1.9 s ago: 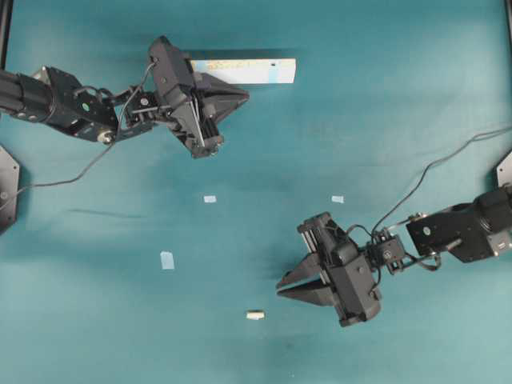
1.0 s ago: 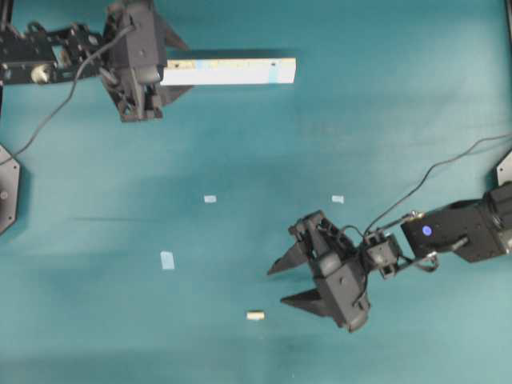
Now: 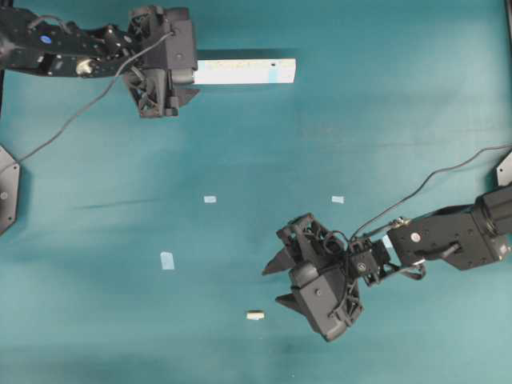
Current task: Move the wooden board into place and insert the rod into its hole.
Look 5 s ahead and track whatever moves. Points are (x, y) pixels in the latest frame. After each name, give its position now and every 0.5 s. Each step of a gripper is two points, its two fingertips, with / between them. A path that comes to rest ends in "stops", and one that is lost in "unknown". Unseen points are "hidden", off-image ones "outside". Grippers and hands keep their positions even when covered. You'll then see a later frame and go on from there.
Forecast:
white wooden board: (226, 71) (226, 71) (226, 70) (244, 86) (265, 132) (272, 156) (276, 174) (277, 186) (275, 189) stops
robot's left gripper: (191, 46)/(196, 96) (200, 49)/(204, 97) (206, 66)/(207, 81) (217, 77)/(218, 93) (240, 131)/(243, 145) (256, 189)/(256, 203) (254, 182)/(254, 196) (255, 182)/(255, 196) (254, 181)/(255, 206) (247, 180)/(248, 205) (234, 181)/(235, 207)
robot's right gripper: (278, 314)/(260, 277) (280, 315)/(262, 278) (283, 313)/(265, 277) (285, 311)/(267, 275) (285, 311)/(267, 276) (285, 311)/(267, 275) (285, 311)/(267, 275) (287, 309)/(269, 274) (287, 309)/(269, 273) (284, 311)/(269, 273) (256, 319)/(256, 277)

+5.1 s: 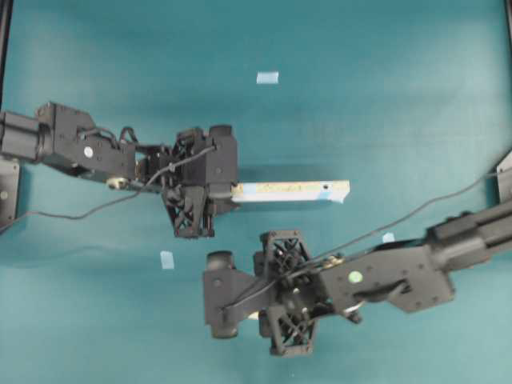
robot's left gripper: (234, 181)/(235, 207) (234, 182)/(235, 208) (234, 182)/(234, 208) (226, 184)/(226, 210) (225, 184)/(225, 210) (225, 184)/(225, 210) (225, 184)/(225, 210) (225, 189)/(224, 215) stops
robot's right gripper: (250, 320)/(251, 278) (240, 325)/(242, 284) (235, 331)/(239, 290) (229, 335)/(233, 296) (230, 336)/(235, 297) (231, 330)/(235, 305) (231, 334)/(236, 309) (235, 326)/(239, 301) (235, 327)/(239, 302) (230, 329)/(234, 304) (237, 316)/(238, 311)

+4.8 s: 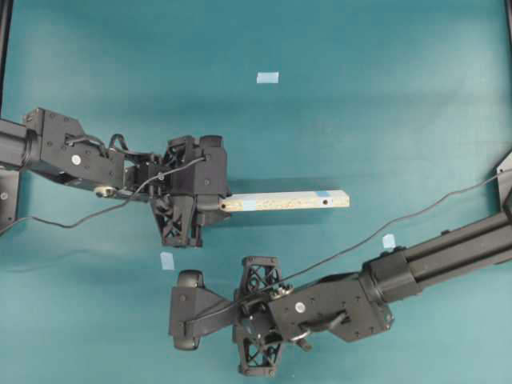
robot's left gripper: (225, 190)/(224, 216) (225, 185)/(225, 211) (223, 182)/(223, 207) (222, 181)/(222, 207) (222, 180)/(222, 206) (222, 177)/(222, 202) (221, 177)/(222, 202) (218, 175)/(219, 201) (218, 179)/(219, 194) (218, 188)/(218, 203) (217, 188)/(217, 203)
robot's right gripper: (233, 322)/(235, 309) (234, 308)/(234, 303) (218, 287)/(219, 281) (228, 244)/(229, 238) (285, 190)/(285, 185) (309, 169)/(308, 164) (333, 174)/(332, 169) (330, 173)/(329, 168) (330, 173)/(329, 168) (326, 177)/(325, 172) (323, 183)/(323, 179)

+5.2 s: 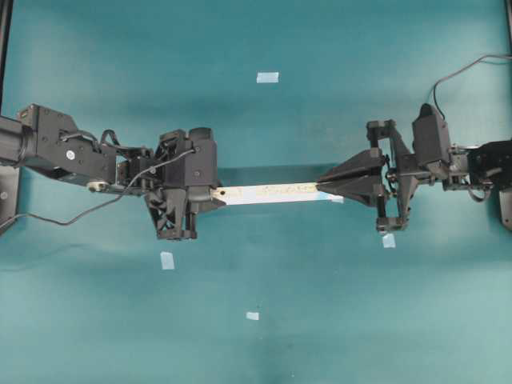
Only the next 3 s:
robot's right gripper: (323, 185)/(322, 180) (322, 183)/(322, 179) (328, 186)/(328, 181) (329, 193)/(328, 189) (329, 198)/(329, 194) (328, 211)/(326, 196) (329, 224)/(324, 183)

